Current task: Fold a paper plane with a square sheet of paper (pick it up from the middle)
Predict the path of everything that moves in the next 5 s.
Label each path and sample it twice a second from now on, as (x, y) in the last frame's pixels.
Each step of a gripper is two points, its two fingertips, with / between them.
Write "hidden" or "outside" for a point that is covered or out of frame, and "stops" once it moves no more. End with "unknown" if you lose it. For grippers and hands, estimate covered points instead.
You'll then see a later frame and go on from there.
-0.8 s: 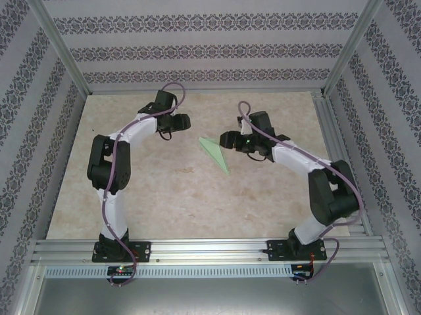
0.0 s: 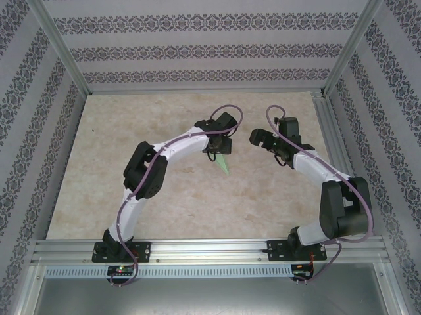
green folded paper plane: (214, 152) (220, 148) (225, 145) (228, 144) (222, 149) (216, 152) stops
robot's left gripper: (210, 149)/(224, 149) (211, 153)/(217, 153) (209, 154)/(209, 154) (221, 145)/(221, 145) (215, 151)/(215, 151) (208, 157)/(208, 157) (206, 158)/(207, 157) (206, 158)/(207, 157) (201, 154)/(206, 152) (177, 152)/(186, 146) (174, 154)/(185, 147)
robot's right gripper: (253, 136)/(272, 143) (253, 137)/(271, 143) (253, 137)/(270, 143) (252, 137)/(267, 144) (232, 150)/(244, 153) (216, 156)/(226, 157) (212, 159)/(220, 159) (212, 162)/(218, 162) (216, 162)/(217, 162) (213, 159)/(217, 159) (212, 161)/(218, 160)

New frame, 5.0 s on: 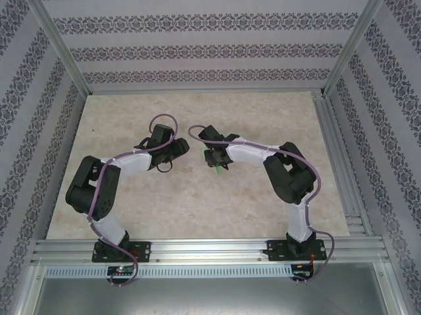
green folded paper plane: (214, 152) (214, 150) (214, 151) (214, 152) (213, 143) (212, 135) (210, 128) stops
robot's left gripper: (174, 154)/(185, 147) (174, 154)/(186, 147) (172, 156)/(185, 148) (167, 157)/(182, 148) (149, 154)/(168, 143) (143, 157)/(163, 146) (142, 157)/(162, 146) (126, 147)/(147, 136) (114, 151)/(137, 145) (121, 147)/(144, 147) (127, 147)/(149, 148)
robot's right gripper: (212, 161)/(218, 160) (210, 155)/(222, 153) (212, 160)/(221, 159) (215, 161)/(217, 161) (223, 138)/(223, 138) (213, 134)/(213, 134) (211, 138)/(214, 137) (222, 113)/(240, 113) (286, 133)/(310, 141) (288, 139)/(311, 145) (282, 135)/(305, 139)

